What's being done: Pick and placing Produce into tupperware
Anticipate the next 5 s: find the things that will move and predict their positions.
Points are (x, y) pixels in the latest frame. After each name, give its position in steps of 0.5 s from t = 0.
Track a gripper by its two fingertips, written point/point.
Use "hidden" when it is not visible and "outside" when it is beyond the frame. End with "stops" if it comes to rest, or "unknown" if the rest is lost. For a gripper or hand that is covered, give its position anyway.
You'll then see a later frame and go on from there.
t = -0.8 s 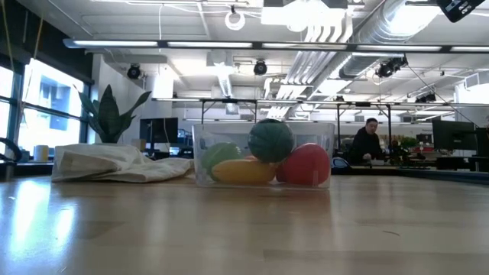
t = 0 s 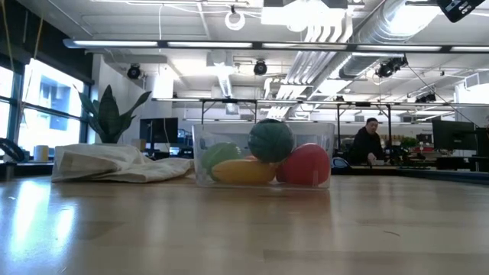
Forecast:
robot's left gripper: outside outside outside outside outside outside outside outside outside outside (137, 8)/(137, 8)

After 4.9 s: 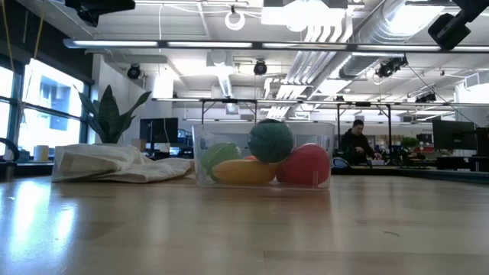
robot's left gripper: (136, 4)/(136, 4) (140, 23)/(140, 23) (125, 19)/(125, 19) (125, 38)/(125, 38) (125, 61)/(125, 61) stops
robot's right gripper: outside outside outside outside (421, 13)/(416, 19) (407, 54)/(404, 57) (407, 63)/(403, 66) stops

